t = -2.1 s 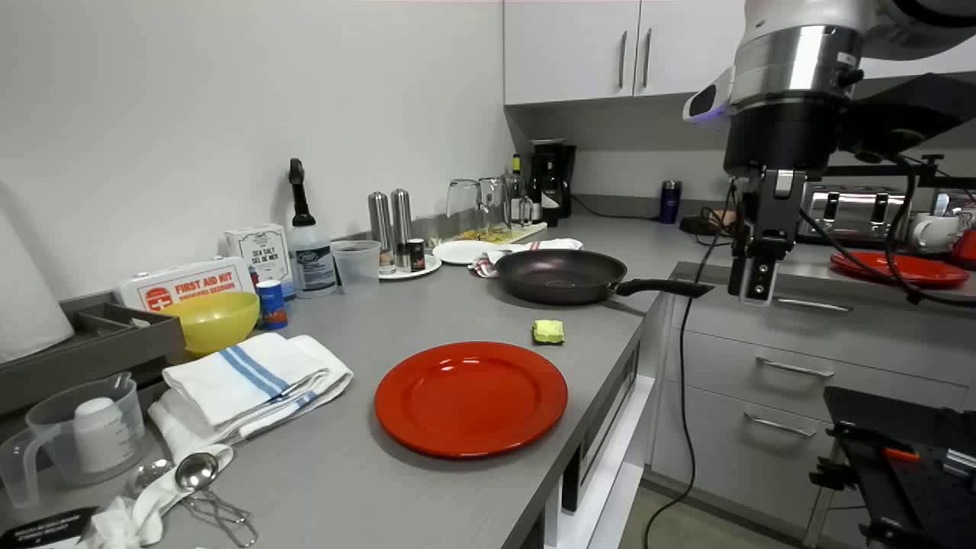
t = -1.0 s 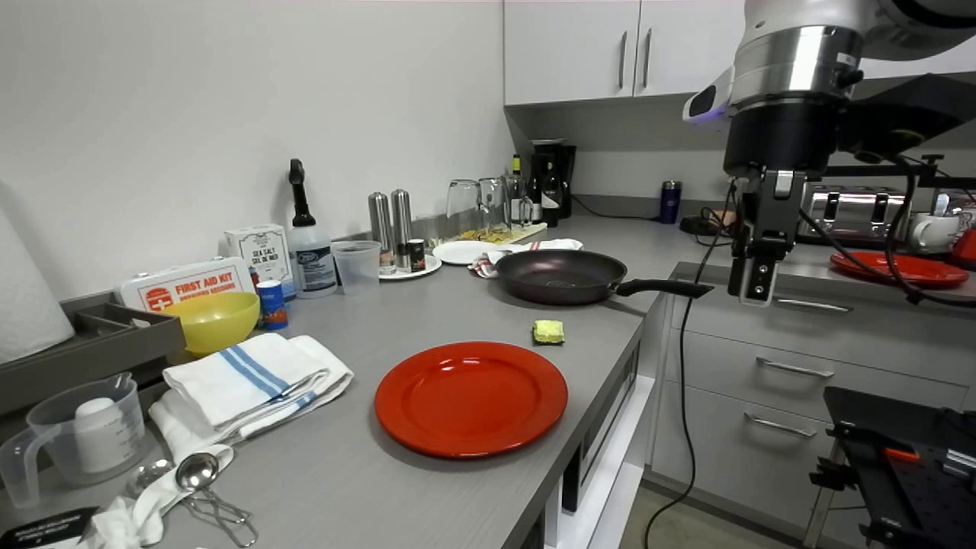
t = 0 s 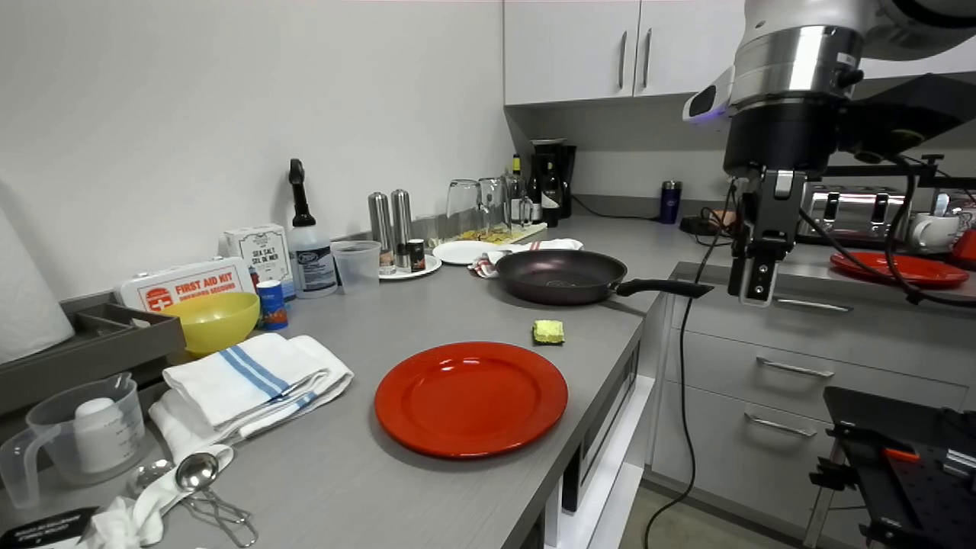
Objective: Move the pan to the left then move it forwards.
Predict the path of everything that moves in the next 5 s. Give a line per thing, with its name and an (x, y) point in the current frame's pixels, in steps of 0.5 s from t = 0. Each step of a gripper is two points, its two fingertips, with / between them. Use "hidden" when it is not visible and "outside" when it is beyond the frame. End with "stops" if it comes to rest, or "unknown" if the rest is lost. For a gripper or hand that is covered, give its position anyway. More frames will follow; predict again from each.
gripper: (737, 295)/(750, 306) (737, 295)/(749, 306) (720, 294)/(724, 308) (701, 279)/(686, 288) (704, 259)/(679, 269) (712, 246)/(685, 259) (722, 243)/(689, 247) (734, 243)/(703, 247) (736, 248)/(712, 254) (737, 249)/(714, 258) (734, 259)/(711, 268)

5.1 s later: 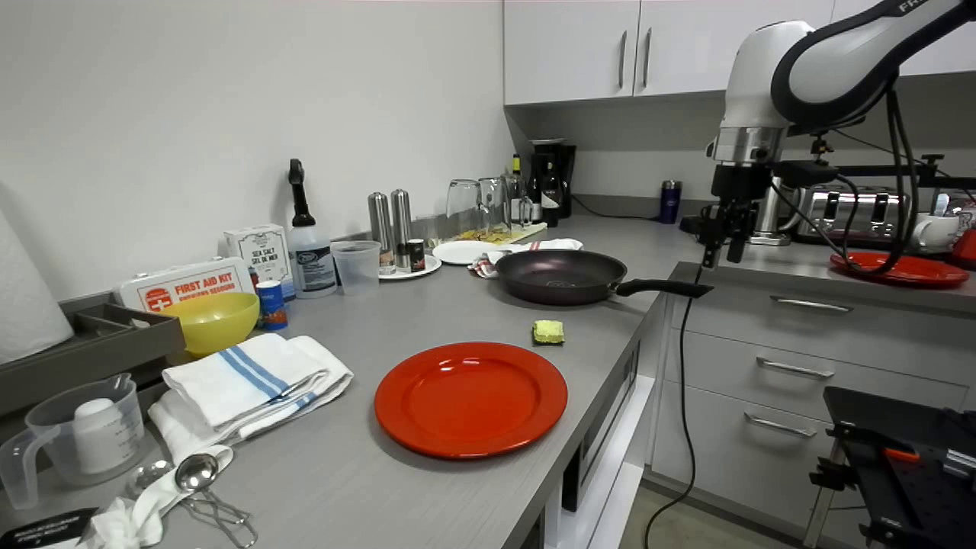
gripper: (732, 261)/(709, 270) (734, 264)/(710, 273) (736, 265)/(712, 274) (736, 265)/(712, 274) (721, 270)/(695, 279) (686, 271)/(656, 278) (679, 258)/(649, 264) (687, 268)/(657, 276) (691, 271)/(667, 281) (691, 274)/(668, 285) (687, 282)/(665, 294)

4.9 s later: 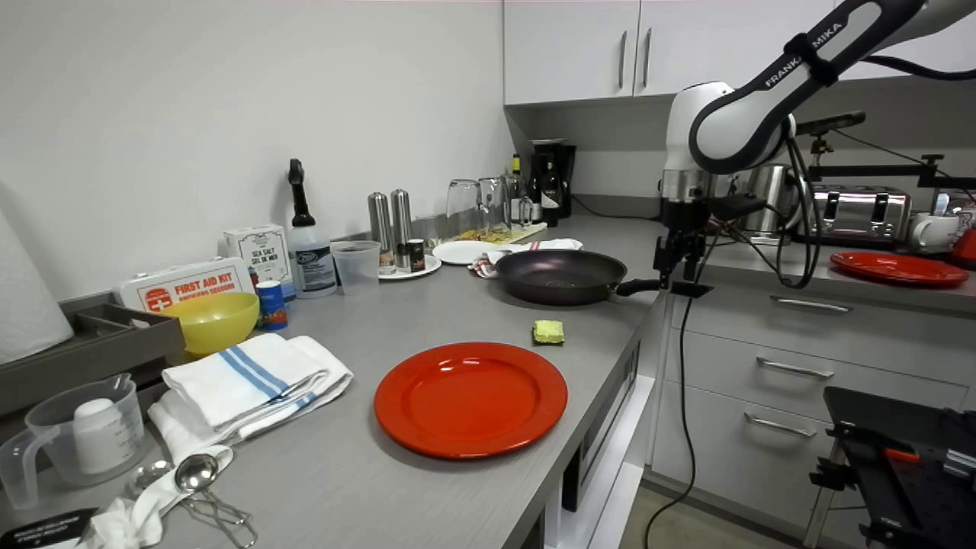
dark frying pan: (572, 278) (573, 278) (573, 278) (572, 279) (564, 282) (548, 288) (538, 293) (529, 297) (522, 303) (514, 308) (512, 306)
yellow-green sponge: (547, 331) (547, 331) (547, 331) (547, 331) (547, 331) (547, 331) (548, 332) (552, 336) (556, 343) (561, 349) (561, 349)
gripper: (689, 280)/(666, 292) (683, 289)/(668, 298) (677, 293)/(670, 297) (677, 293)/(670, 297) (670, 296)/(663, 300) (660, 301)/(654, 306) (655, 306)/(650, 311) (650, 313)/(645, 319) (650, 320)/(646, 326) (650, 320)/(646, 326) (643, 317)/(639, 323)

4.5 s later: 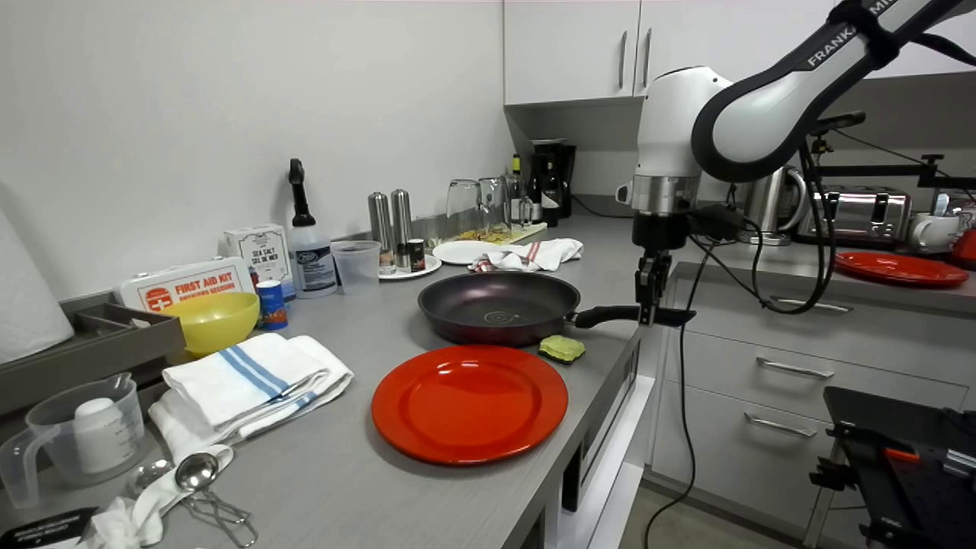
dark frying pan: (514, 308) (512, 305) (510, 303) (508, 300) (513, 298) (526, 291) (538, 286) (550, 282) (566, 283) (574, 286) (580, 290)
gripper: (650, 319)/(645, 326) (643, 317)/(638, 323) (636, 318)/(631, 324) (631, 314)/(625, 319) (629, 312)/(623, 318) (637, 305)/(631, 310) (647, 299)/(640, 303) (655, 299)/(647, 303) (669, 302)/(660, 306) (680, 303)/(672, 307) (693, 304)/(687, 309)

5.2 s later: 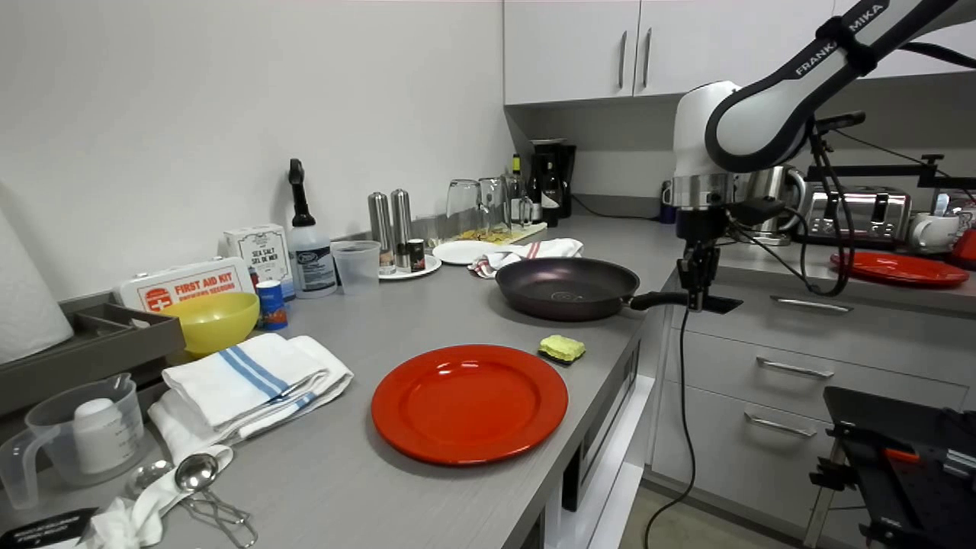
gripper: (701, 307)/(695, 311) (718, 310)/(713, 315) (727, 310)/(724, 316) (727, 309)/(725, 315) (727, 306)/(724, 316) (721, 289)/(717, 306) (701, 268)/(697, 279) (688, 280)/(669, 289) (678, 308)/(644, 315) (659, 327)/(618, 331) (651, 323)/(614, 332)

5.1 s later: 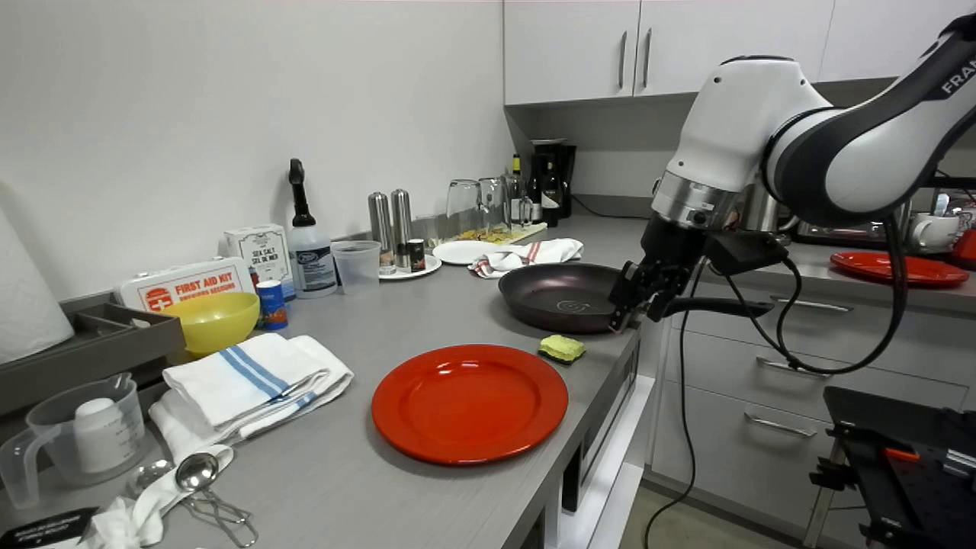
gripper: (650, 320)/(615, 331) (648, 308)/(619, 322) (640, 305)/(615, 320) (637, 305)/(615, 322) (638, 307)/(616, 322) (639, 306)/(617, 321) (640, 309)/(619, 324) (644, 309)/(623, 325) (648, 308)/(626, 324) (644, 301)/(622, 316) (655, 275)/(631, 290)

